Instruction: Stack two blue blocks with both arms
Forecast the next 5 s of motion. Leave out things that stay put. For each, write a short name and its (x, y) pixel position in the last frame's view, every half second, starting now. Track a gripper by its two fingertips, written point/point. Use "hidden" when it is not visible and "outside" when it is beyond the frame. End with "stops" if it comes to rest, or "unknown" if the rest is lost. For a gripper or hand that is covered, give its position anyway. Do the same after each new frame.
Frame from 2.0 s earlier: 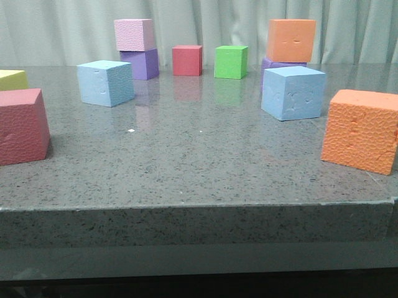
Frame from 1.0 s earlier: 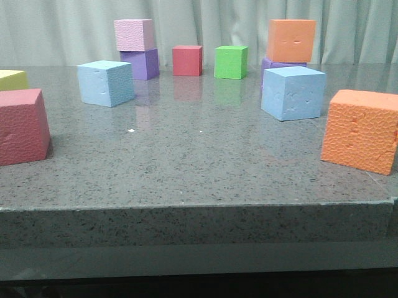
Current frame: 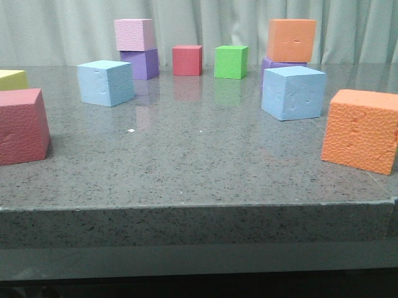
light blue foam block: (293, 92) (293, 92) (293, 92) (293, 92) (293, 92) (293, 92) (293, 92) (293, 92) (293, 90) (265, 80) (202, 87)
robot's right gripper: outside outside outside outside outside outside (264, 9)/(309, 17) (258, 39)/(301, 44) (259, 70)/(298, 74) (251, 27)/(283, 32) (154, 47)/(190, 52)

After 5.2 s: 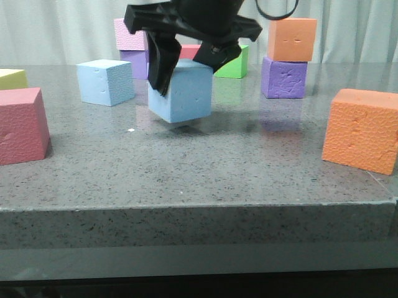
light blue foam block: (180, 90) (180, 103) stops
light blue foam block: (106, 83) (106, 83) (106, 83) (106, 83) (106, 83) (106, 83) (106, 83) (106, 83) (106, 83) (107, 82) (103, 43)
robot's left gripper: outside outside outside outside outside outside outside (85, 11)/(119, 11) (104, 38)/(136, 39) (108, 38)/(131, 39) (102, 4)/(123, 3)
robot's right gripper: (148, 66)/(183, 69) (140, 61)/(186, 65) outside outside outside outside outside stops

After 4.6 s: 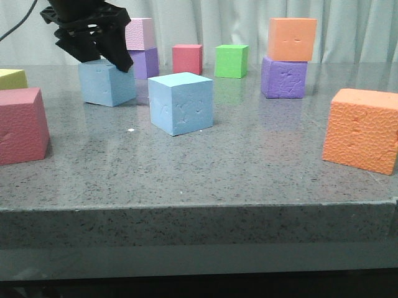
light blue foam block: (108, 82) (103, 34) (127, 34) (151, 34) (171, 37) (174, 55) stops
robot's left gripper: (109, 38)/(129, 39) outside outside outside outside outside outside outside outside outside outside

